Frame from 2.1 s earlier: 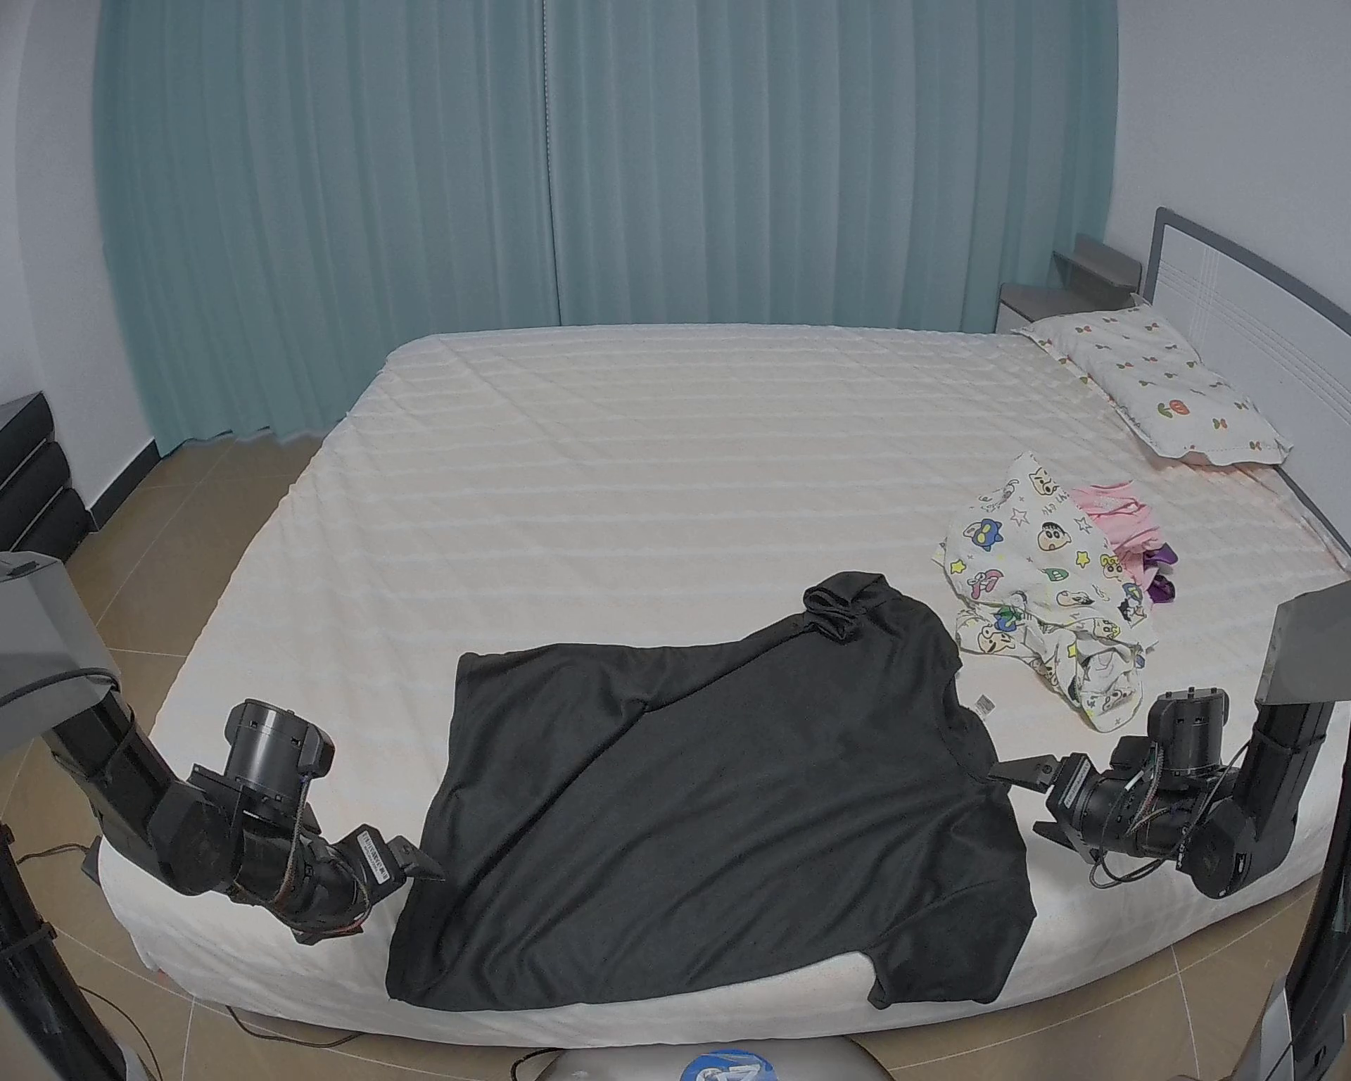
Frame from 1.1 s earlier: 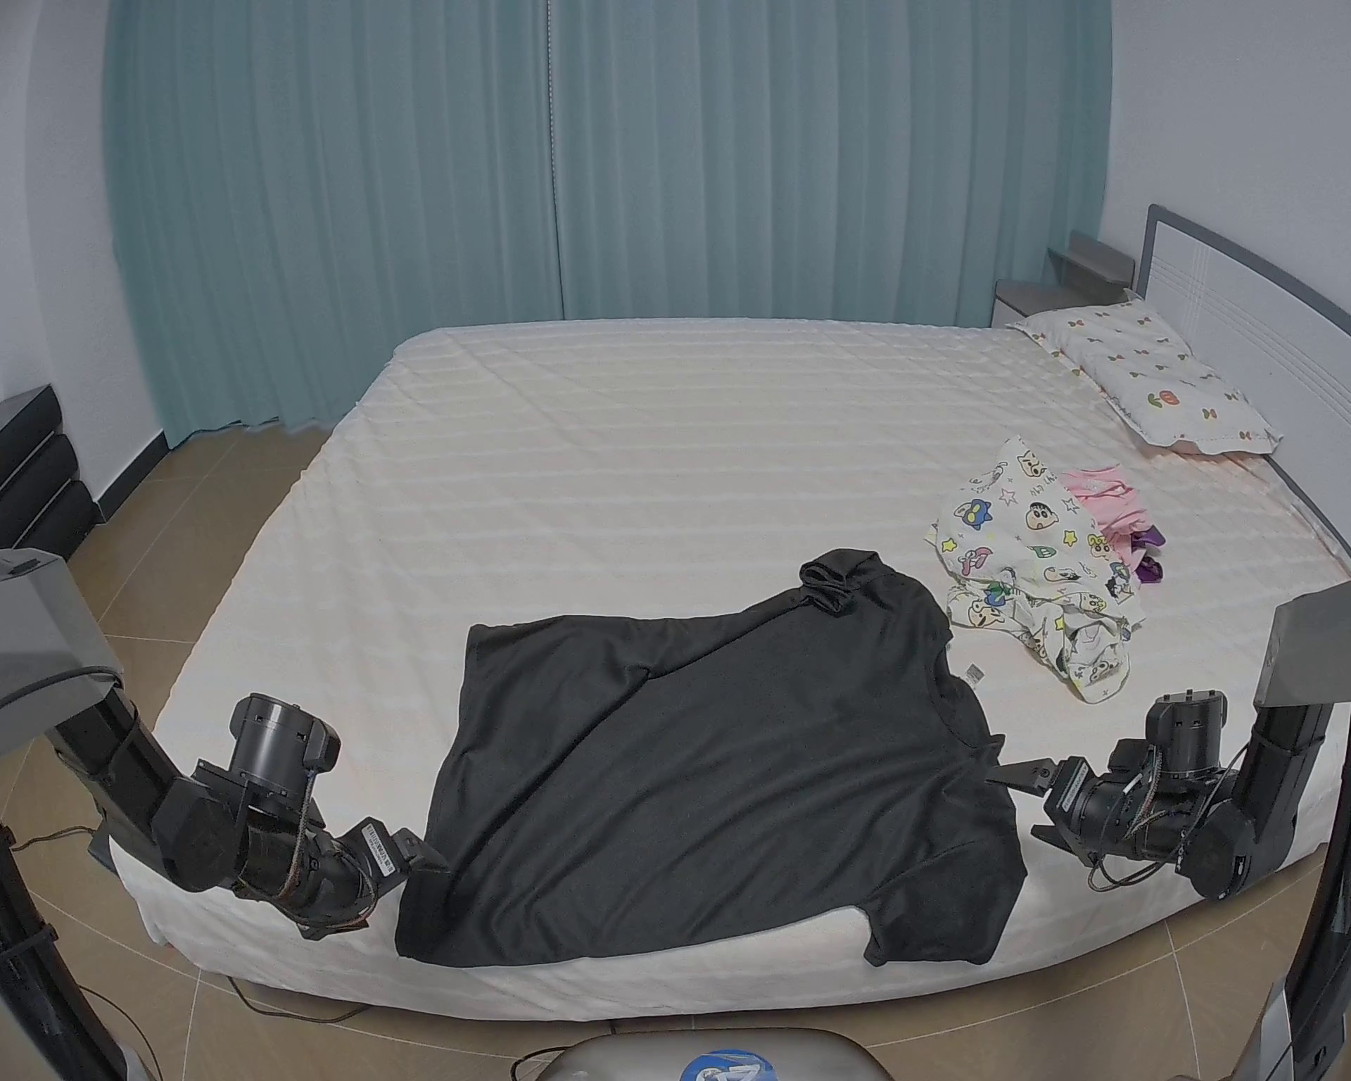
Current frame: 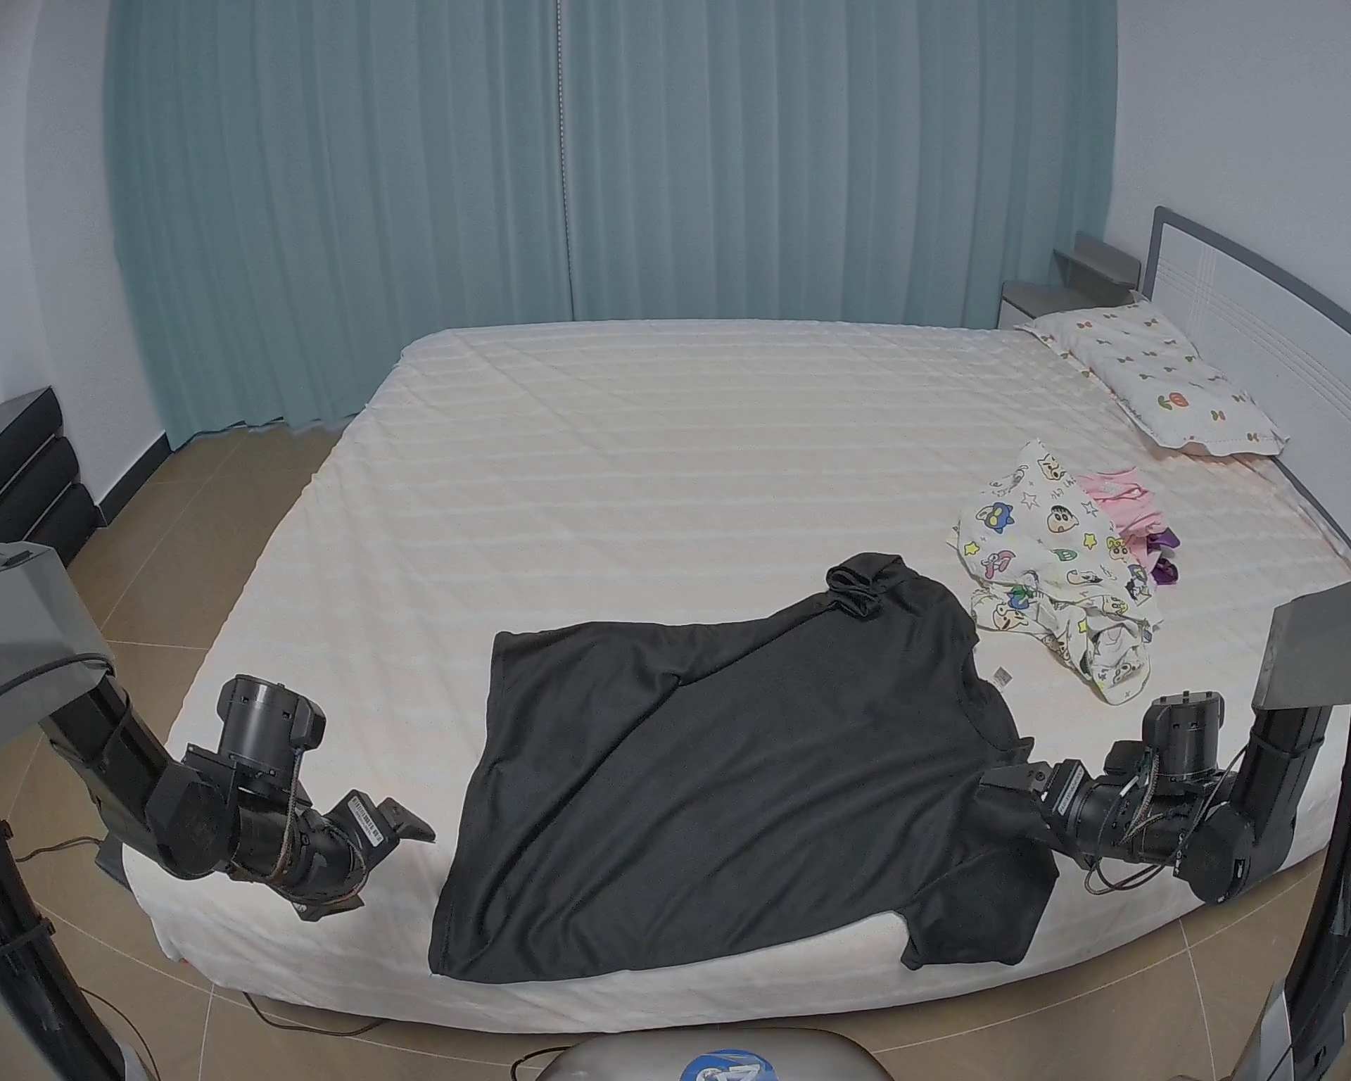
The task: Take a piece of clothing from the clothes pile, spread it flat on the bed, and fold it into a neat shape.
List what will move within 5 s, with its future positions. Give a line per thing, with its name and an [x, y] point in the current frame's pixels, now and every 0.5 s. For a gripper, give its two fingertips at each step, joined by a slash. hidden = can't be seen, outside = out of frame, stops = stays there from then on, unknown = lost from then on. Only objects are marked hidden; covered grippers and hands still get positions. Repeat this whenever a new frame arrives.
black T-shirt: [762, 792] [769, 835] [770, 844] [770, 844] [759, 837] [748, 830] [737, 823] stops
robot's left gripper: [363, 898]/[433, 835] [368, 879]/[432, 808] [386, 789]/[446, 714] [440, 677]/[501, 613] [457, 698]/[519, 644] [494, 690]/[503, 682] [449, 631]/[452, 628] [428, 623]/[431, 620] [401, 656]/[450, 606] [391, 718]/[449, 653] [385, 802]/[434, 721]
robot's right gripper: [988, 773]/[1031, 826] [988, 774]/[1031, 826] [986, 771]/[1029, 822] [984, 776]/[1027, 826] [971, 787]/[1016, 836] [973, 787]/[1018, 836] [973, 788]/[1018, 836] [973, 788]/[1018, 837] [975, 781]/[1019, 831] [970, 741]/[1009, 793] [922, 638]/[962, 704]

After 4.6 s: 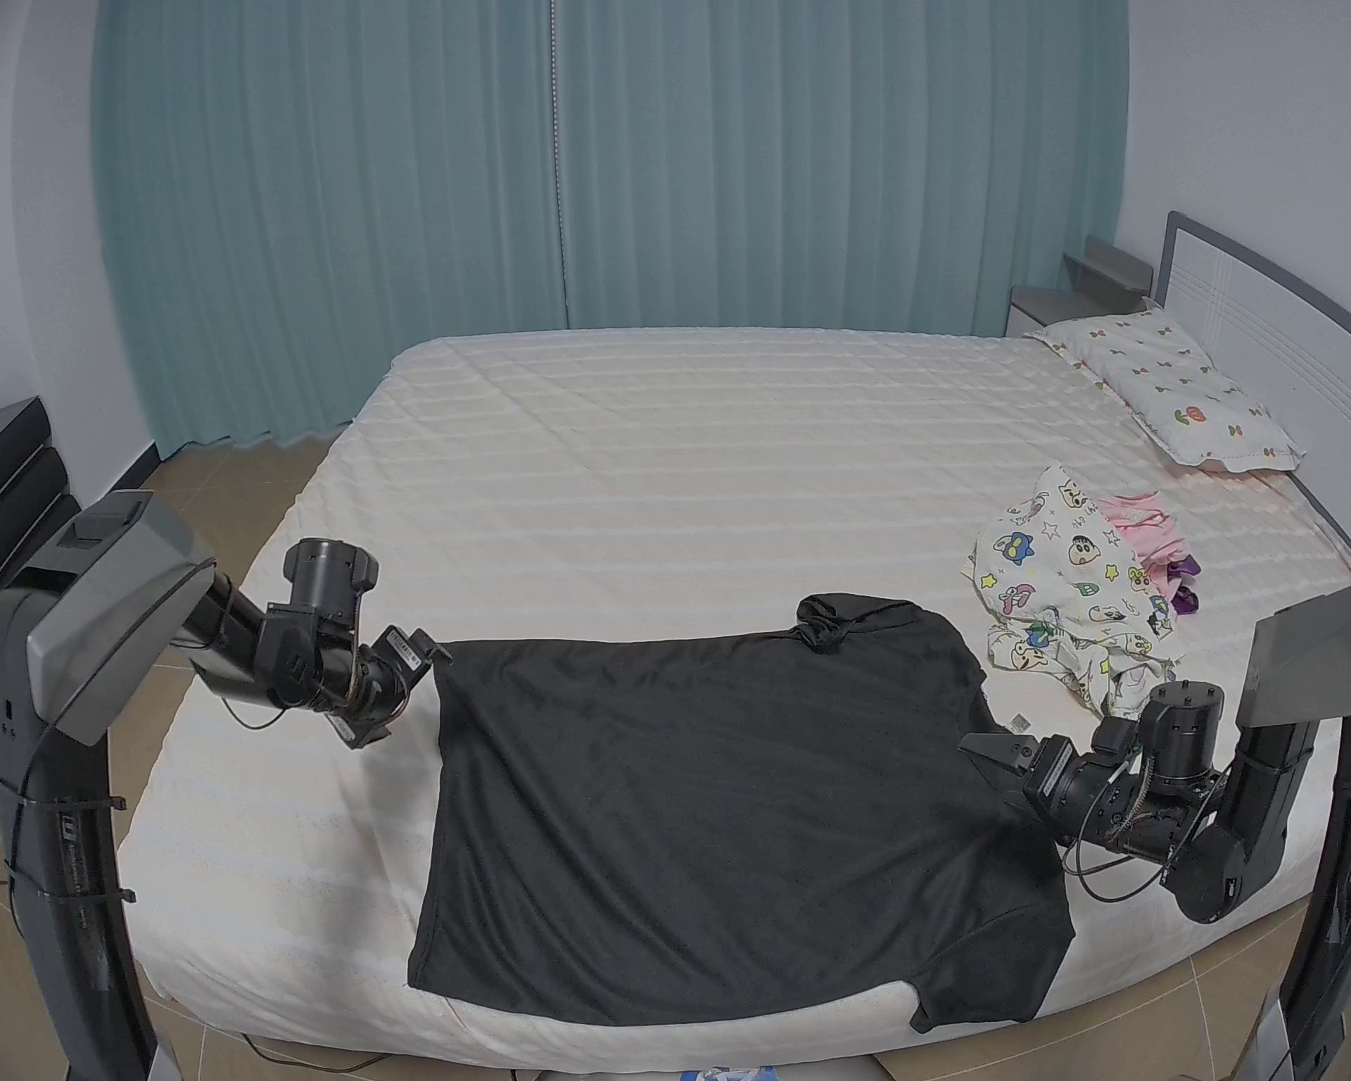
robot's left gripper: [387, 740]/[446, 672] [390, 805]/[435, 720] [396, 830]/[433, 739] [399, 852]/[437, 762] stops
robot's right gripper: [964, 732]/[1003, 784] [910, 607]/[949, 677] [868, 560]/[909, 631] [871, 551]/[917, 612] [901, 575]/[957, 615] [903, 583]/[964, 610] [907, 595]/[964, 621] [950, 622]/[954, 624] [974, 652]/[978, 653] [965, 672]/[1024, 685] [911, 556]/[967, 601]

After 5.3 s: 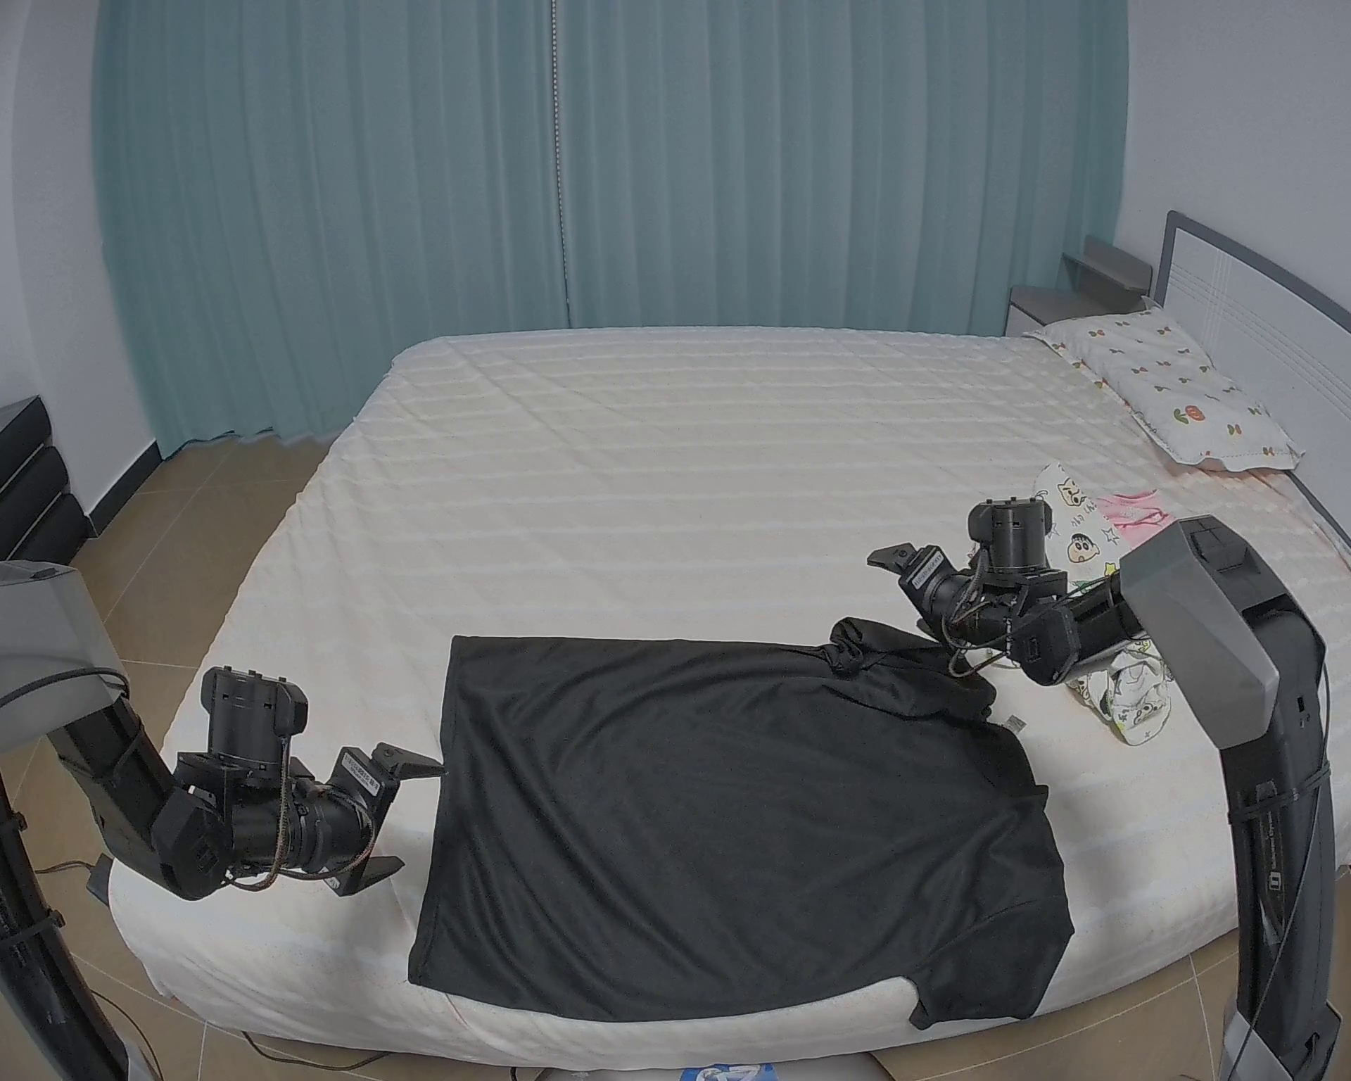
robot's right gripper: [872, 554]/[914, 619] [853, 577]/[886, 649] [852, 578]/[880, 653] [861, 539]/[880, 612] [926, 514]/[943, 583] [889, 580]/[944, 612] [873, 616]/[935, 629] [906, 610]/[914, 612] [917, 587]/[921, 589] [877, 587]/[935, 609] [876, 608]/[922, 624]

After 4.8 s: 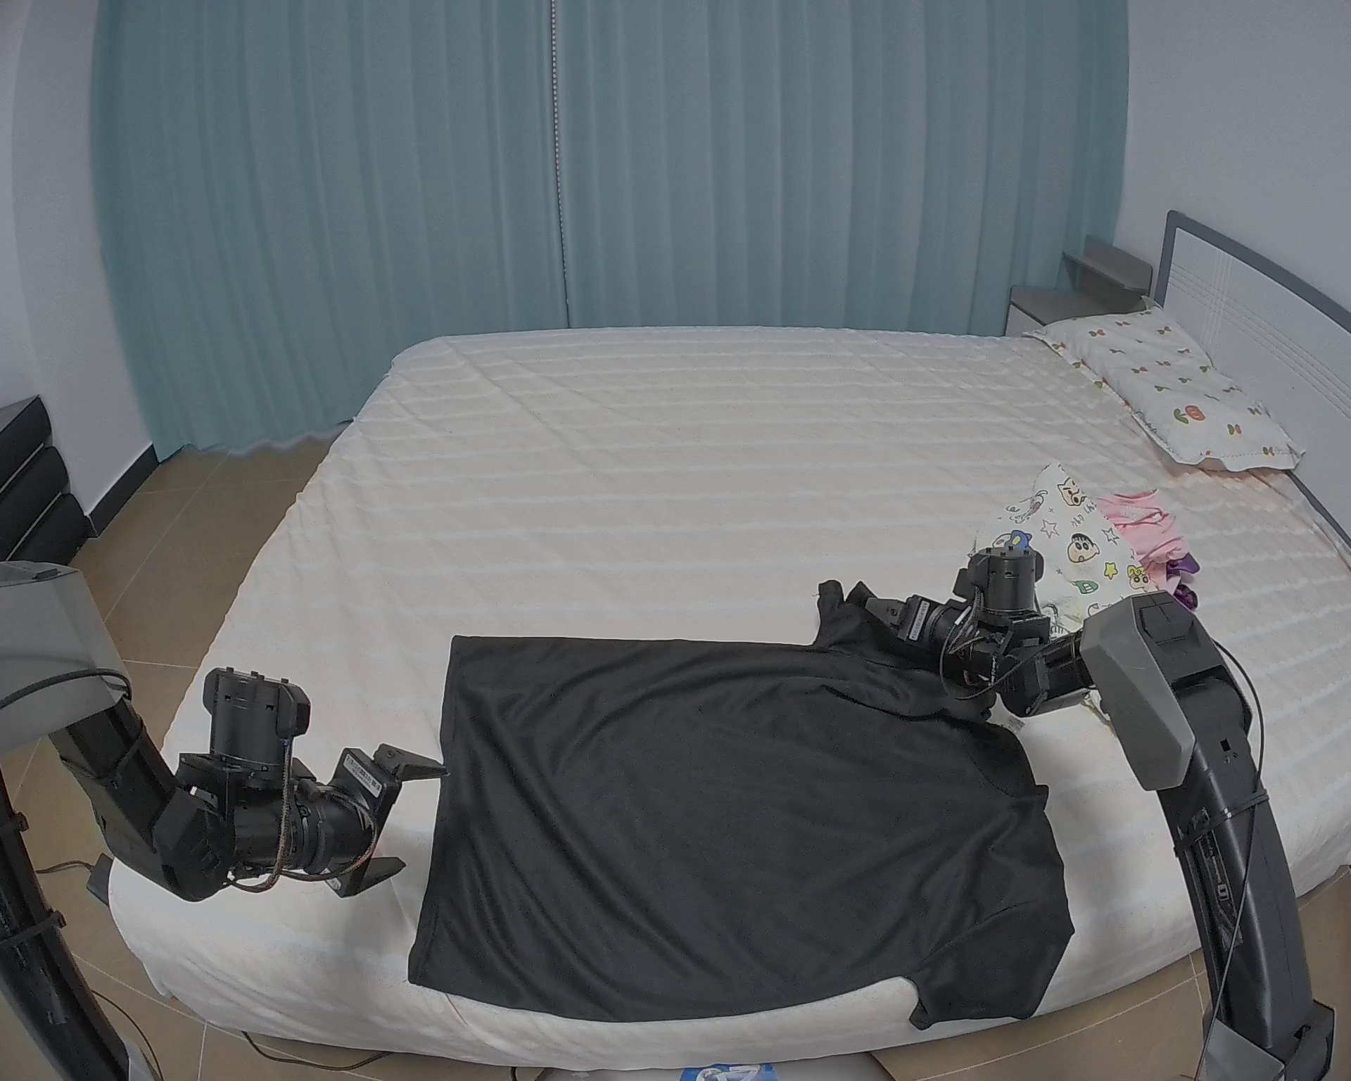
robot's left gripper: [404, 860]/[444, 771] [404, 861]/[444, 772] [404, 861]/[444, 771] [404, 860]/[444, 771] [404, 860]/[444, 771] [405, 864]/[446, 776] [413, 887]/[465, 808] stops
robot's right gripper: [874, 599]/[933, 620] [901, 609]/[904, 610] [930, 580]/[933, 581] [937, 567]/[959, 577] [927, 576]/[983, 602] [954, 612]/[1010, 640] [981, 619]/[1033, 651] [946, 623]/[998, 653] [950, 640]/[963, 647] [963, 580]/[966, 582] [960, 547]/[962, 550]

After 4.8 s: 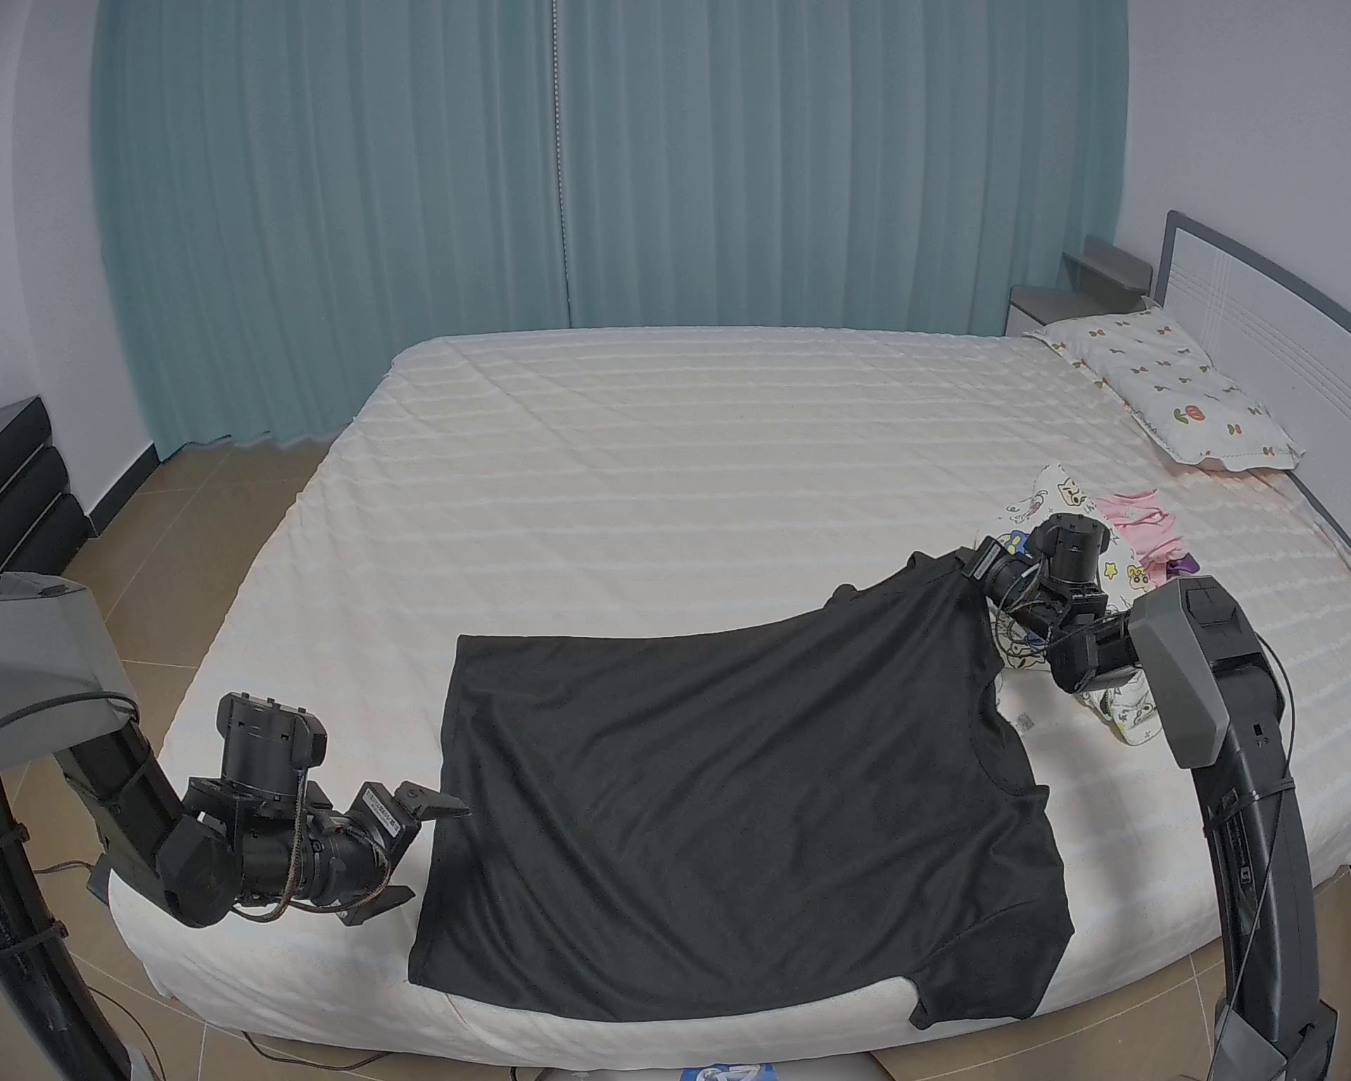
black T-shirt: [749, 809] [748, 810] [746, 812] [745, 808] [747, 774] stops
robot's left gripper: [414, 890]/[466, 810] [414, 891]/[466, 810] [414, 890]/[466, 810] [415, 894]/[468, 815] [399, 922]/[469, 861] [415, 931]/[496, 882] [437, 919]/[448, 912] [413, 931]/[419, 929] [431, 930]/[437, 927] stops
robot's right gripper: [968, 544]/[970, 546] [955, 545]/[961, 550] [940, 543]/[988, 579] [950, 610]/[1001, 652] [988, 690]/[1032, 749] [994, 717]/[1032, 779] [993, 729]/[1033, 790] [1009, 776]/[1060, 815] [1008, 810]/[1061, 843] [993, 804]/[1049, 825] [1003, 804]/[1059, 817]

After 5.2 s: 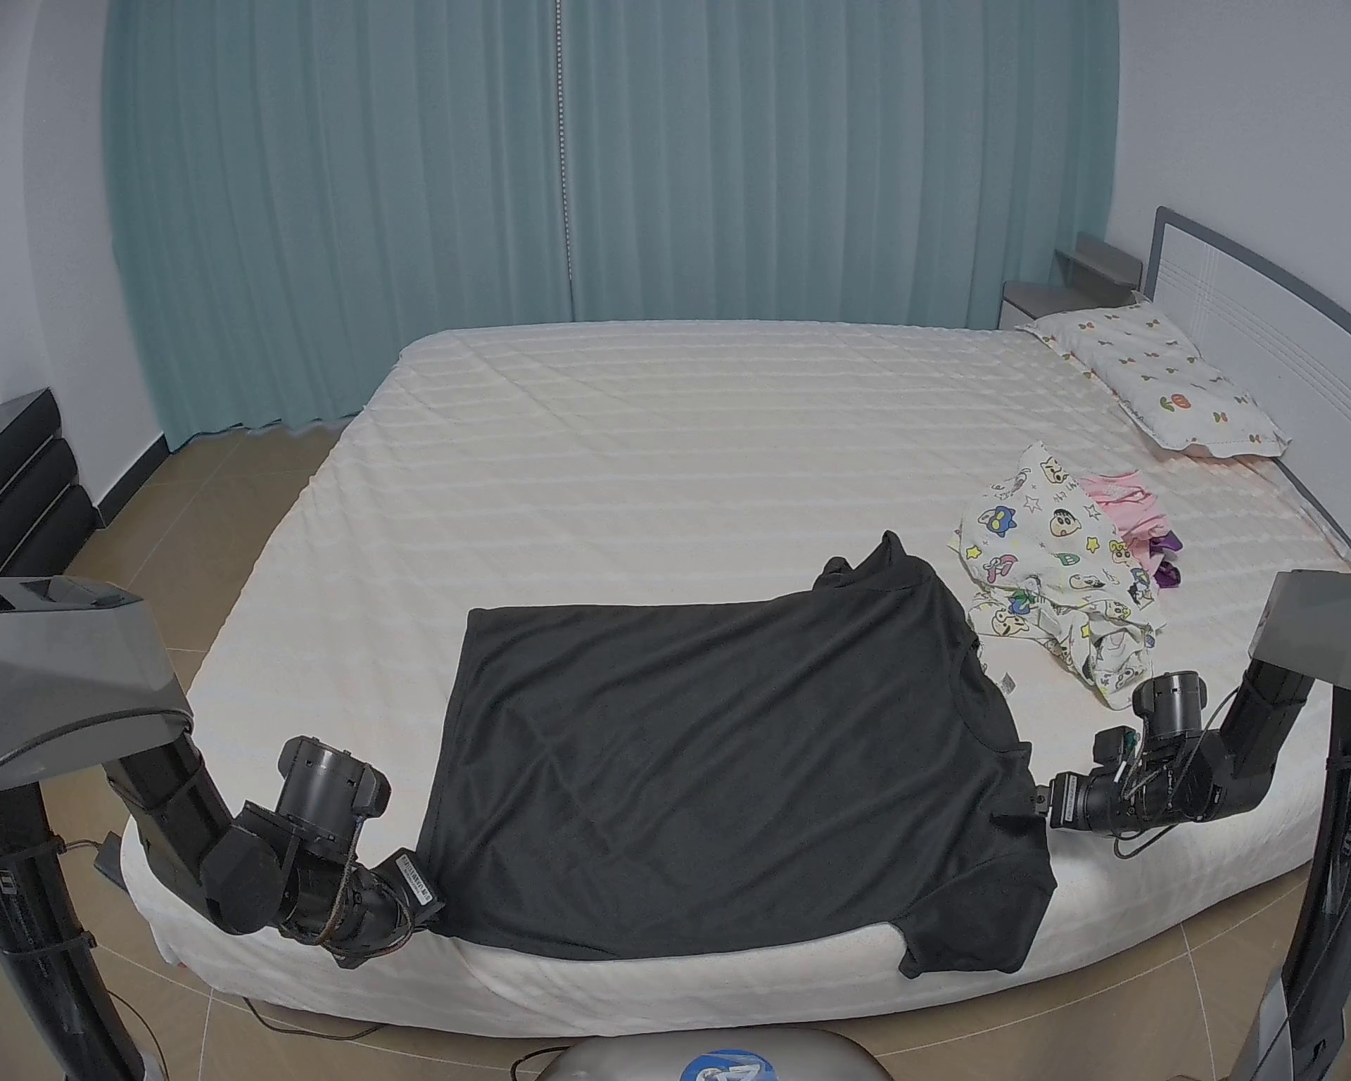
robot's left gripper: [431, 921]/[435, 918] [430, 921]/[435, 918] [417, 908]/[422, 904] [413, 898]/[417, 895] [413, 894]/[417, 890] [411, 891]/[415, 887] [411, 891]/[416, 887] [409, 889]/[413, 886] [402, 884]/[406, 880] [402, 892]/[407, 888] [363, 920]/[369, 918]
robot's right gripper: [1002, 802]/[1056, 813] [1011, 798]/[1015, 799] [1009, 738]/[1012, 740] [971, 713]/[1008, 730] [990, 757]/[1037, 781] [969, 803]/[1019, 818] [990, 813]/[994, 814] [1019, 803]/[1021, 804] [1057, 803]/[1058, 804] [1078, 824]/[1080, 824] [1087, 852]/[1089, 851]

